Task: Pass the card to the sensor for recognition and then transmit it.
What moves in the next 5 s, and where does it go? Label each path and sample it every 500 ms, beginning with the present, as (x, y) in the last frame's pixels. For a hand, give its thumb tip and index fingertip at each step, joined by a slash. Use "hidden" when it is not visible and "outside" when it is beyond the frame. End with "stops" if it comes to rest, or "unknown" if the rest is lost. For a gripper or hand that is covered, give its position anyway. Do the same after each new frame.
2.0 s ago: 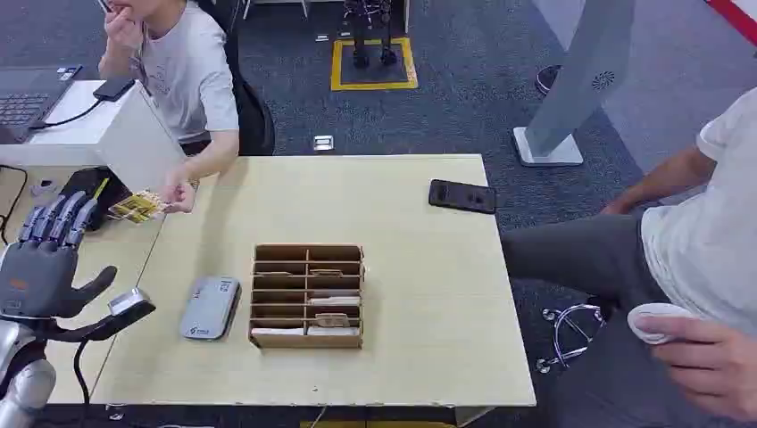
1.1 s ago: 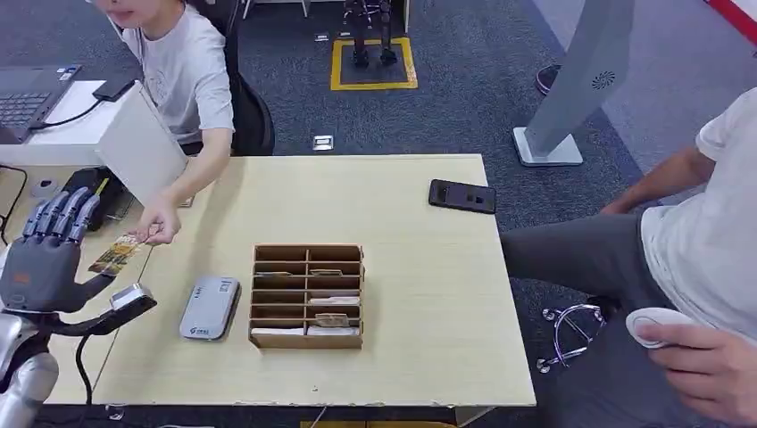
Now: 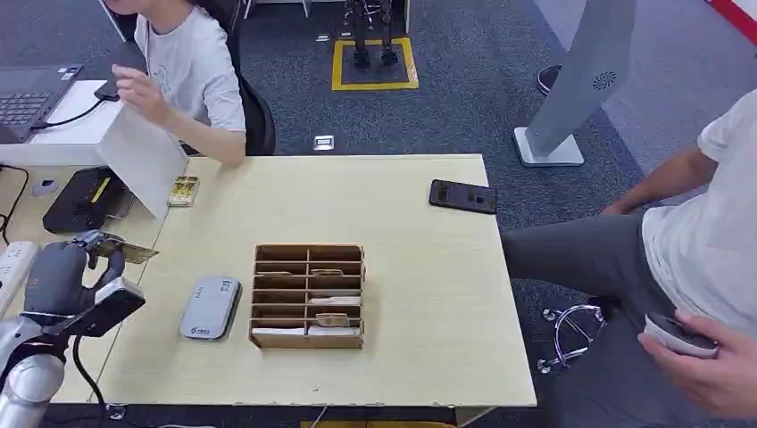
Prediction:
yellow printed card: (128, 251) (153, 255) (163, 264) (179, 283) (187, 299) (189, 306) (190, 309) (191, 310) (142, 252) (102, 199) (95, 185)
grey card reader: (209, 307) (209, 307) (209, 307) (209, 307) (209, 307) (208, 311) (208, 315) (209, 317) (222, 313) stops
robot hand: (119, 252)/(118, 241) (141, 257)/(142, 244) (153, 265)/(149, 253) (171, 284)/(159, 272) (178, 301)/(166, 289) (181, 307)/(169, 295) (182, 310)/(170, 297) (183, 311)/(171, 298) (136, 257)/(123, 252) (96, 208)/(81, 204) (91, 194)/(73, 190)
human hand on the left: (128, 78)/(112, 67) (142, 21)/(130, 16) (141, 26)/(137, 15) (140, 26)/(134, 17) (139, 27)/(133, 17) (136, 27)/(127, 17) (135, 26)/(123, 16) (136, 28)/(126, 19) (141, 28)/(134, 19) (138, 66)/(124, 55) (126, 150)/(108, 140)
human hand on the right: (677, 313)/(640, 337) (638, 341)/(608, 364) (624, 361)/(599, 384) (621, 366)/(598, 390) (612, 366)/(592, 391) (605, 368)/(586, 394) (627, 358)/(594, 373) (672, 333)/(620, 350) (660, 305)/(612, 323) (633, 285)/(596, 306) (630, 287)/(594, 306)

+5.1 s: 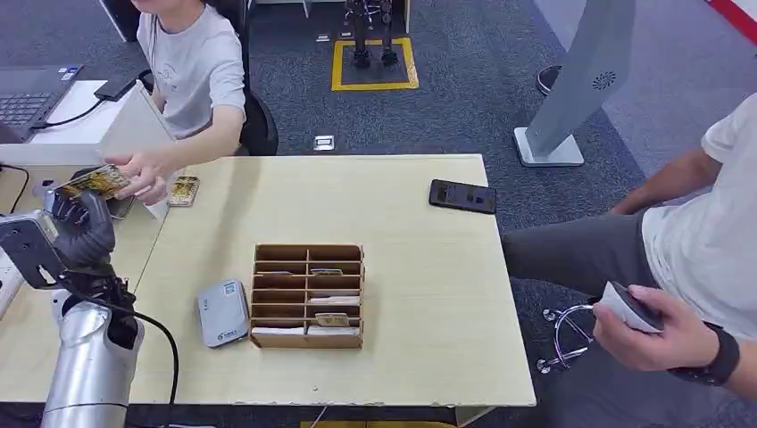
yellow printed card: (95, 184) (119, 184) (173, 187) (186, 192) (193, 196) stops
robot hand: (91, 193)/(73, 189) (108, 197)/(85, 186) (139, 209)/(98, 199) (196, 254)/(169, 231) (280, 313)/(295, 272) (307, 314)/(335, 267) (304, 297)/(324, 244) (302, 296)/(317, 239) (298, 293)/(312, 236) (295, 292)/(309, 234) (293, 292)/(305, 231)
human hand on the left: (123, 169)/(105, 160) (134, 169)/(120, 161) (156, 159)/(142, 156) (149, 121)/(135, 120) (134, 35)/(118, 33) (129, 19)/(112, 5) (134, 27)/(116, 14) (141, 32)/(121, 18) (121, 35)/(92, 25) (106, 36)/(75, 25) (103, 33)/(81, 25)
human hand on the right: (630, 288)/(595, 307) (676, 281)/(640, 300) (739, 254)/(715, 259) (712, 236)/(684, 234) (661, 227)/(634, 224) (634, 241)/(605, 240) (633, 247)/(603, 246) (639, 242)/(609, 240) (641, 243)/(612, 241) (646, 243)/(617, 241) (650, 243)/(621, 240)

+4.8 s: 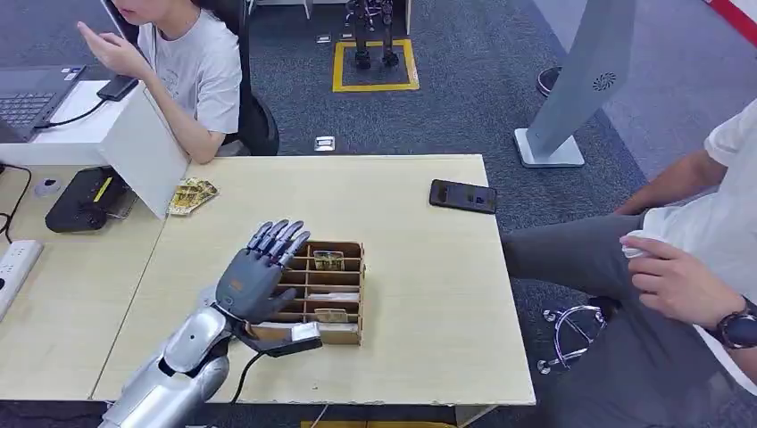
robot hand: (295, 292)/(307, 233) (291, 291)/(302, 229) (290, 288)/(296, 223) (273, 292)/(286, 226) (262, 293)/(279, 228) (265, 295)/(282, 228) (270, 296)/(286, 226) (272, 295)/(287, 225) (276, 295)/(290, 227) (280, 295)/(292, 228) (283, 285)/(291, 237)
human hand on the left: (104, 35)/(79, 22) (101, 28)/(83, 28) (99, 31)/(80, 30) (126, 32)/(113, 30) (160, 39)/(150, 34) (172, 40)/(180, 36) stops
human hand on the right: (649, 242)/(621, 240) (651, 245)/(622, 241) (652, 252)/(623, 249) (653, 252)/(625, 250) (673, 242)/(644, 239) (679, 235)/(651, 232) (675, 235)/(647, 231) (651, 237)/(623, 235) (643, 240)/(615, 236) (645, 240)/(619, 239) (647, 241)/(621, 240)

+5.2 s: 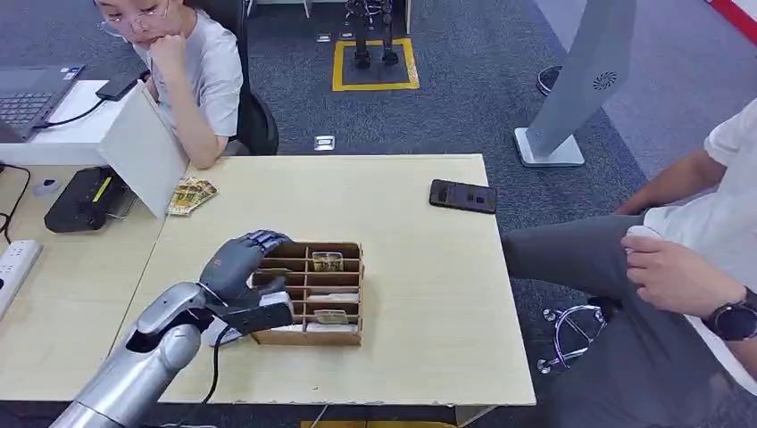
yellow printed card: (194, 196) (194, 196) (194, 196) (194, 196) (194, 196) (194, 196) (194, 196) (190, 196) (199, 194) (208, 192) (213, 190)
wooden card organizer: (306, 293) (304, 310) (304, 310) (304, 310) (304, 310) (304, 310) (303, 292) stops
robot hand: (284, 280)/(291, 241) (278, 262)/(285, 258) (279, 265)/(289, 264) (284, 277)/(296, 235) (286, 287)/(293, 220) (284, 285)/(293, 215) (282, 284)/(291, 213) (254, 281)/(269, 213) (270, 315)/(290, 249) (285, 349)/(311, 286) (309, 370)/(336, 307)
human hand on the left: (167, 41)/(181, 38) (166, 40)/(180, 37) (164, 40)/(179, 37) (154, 46)/(154, 39) (229, 216)/(231, 231) (237, 248)/(246, 260) (260, 233)/(270, 239) (190, 180)/(179, 205) (201, 180)/(191, 200) (211, 180)/(203, 196) (225, 199)/(223, 211)
human hand on the right: (647, 241)/(622, 240) (648, 245)/(623, 245) (647, 238)/(620, 235) (668, 227)/(641, 223) (687, 225)/(660, 221) (697, 225)/(669, 221) (730, 234)/(703, 232) (750, 231)/(727, 227) (730, 231)/(706, 227) (711, 231)/(686, 227) (691, 233)/(665, 229)

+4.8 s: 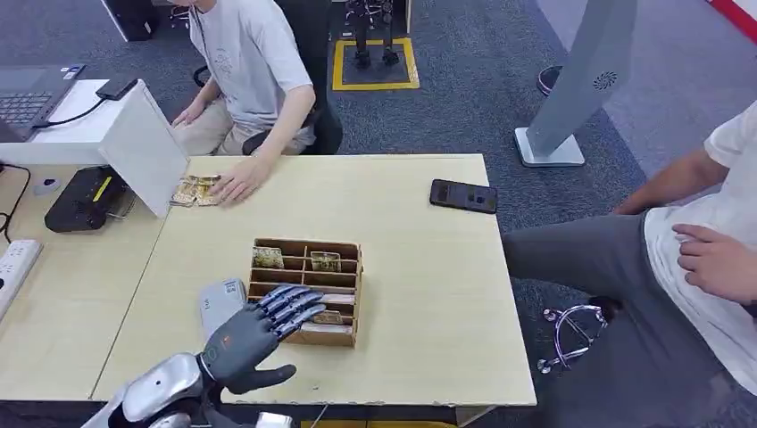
robot hand: (295, 369)/(324, 307) (331, 371)/(354, 306) (356, 369)/(373, 301) (349, 356)/(358, 290) (347, 352)/(356, 285) (343, 347)/(354, 281) (339, 344)/(352, 279) stops
human hand on the left: (218, 180)/(211, 194) (236, 227)/(241, 237) (247, 262)/(258, 267) (255, 242)/(267, 252) (257, 241)/(271, 252) stops
human hand on the right: (699, 231)/(673, 227) (678, 236)/(652, 232) (666, 240)/(639, 236) (666, 240)/(640, 236) (668, 241)/(642, 238) (667, 243)/(640, 240) (665, 245)/(638, 242) (665, 247)/(637, 243) (665, 247)/(636, 244) (664, 248)/(635, 245) (660, 254)/(632, 252)
far-left human hand: (187, 123)/(173, 125) (199, 135)/(186, 142) (203, 144)/(192, 154) (201, 144)/(190, 154) (201, 143)/(190, 153) (200, 142)/(190, 152) (200, 142)/(189, 151) (199, 142)/(189, 151) (218, 144)/(201, 151) (242, 151)/(232, 160) (242, 151)/(232, 160)

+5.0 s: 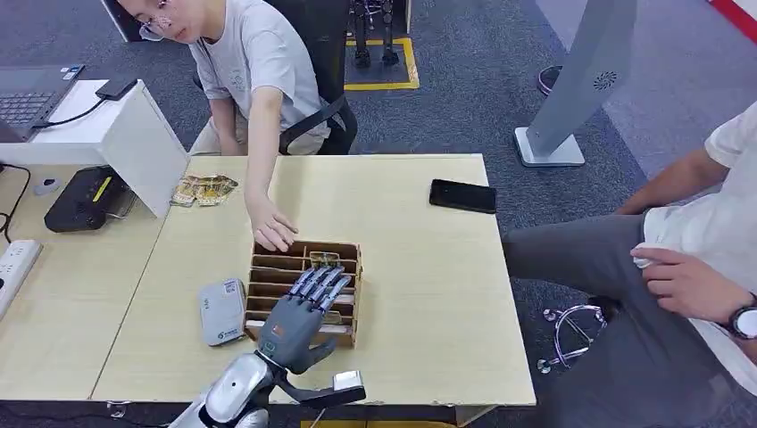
yellow printed card: (325, 319) (325, 319) hidden hidden hidden hidden hidden (299, 285) (292, 266) (283, 226) (277, 220)
robot hand: (335, 341)/(349, 278) (330, 338)/(347, 280) (331, 330)/(342, 292) (332, 321)/(337, 304) (336, 320)/(339, 310) (336, 320)/(339, 309) (330, 314)/(333, 303) (308, 288)/(312, 279) (300, 270)/(301, 258) (289, 231)/(287, 220) (282, 224)/(282, 213)
human hand on the left: (257, 239)/(274, 249) (257, 239)/(276, 247) (257, 239)/(276, 248) (257, 239)/(276, 249) (257, 240)/(276, 251) (256, 240)/(275, 251) (254, 240)/(272, 250) (253, 239)/(266, 245) (256, 234)/(272, 240) (289, 218)/(295, 233) (285, 215)/(287, 227)
human hand on the right: (660, 254)/(632, 252) (660, 257)/(632, 254) (662, 255)/(634, 253) (663, 253)/(636, 251) (675, 247)/(648, 245) (717, 229)/(691, 226) (719, 228)/(692, 225) (713, 229)/(686, 225) (673, 226)/(644, 223) (653, 234)/(625, 234) (655, 270)/(626, 270)

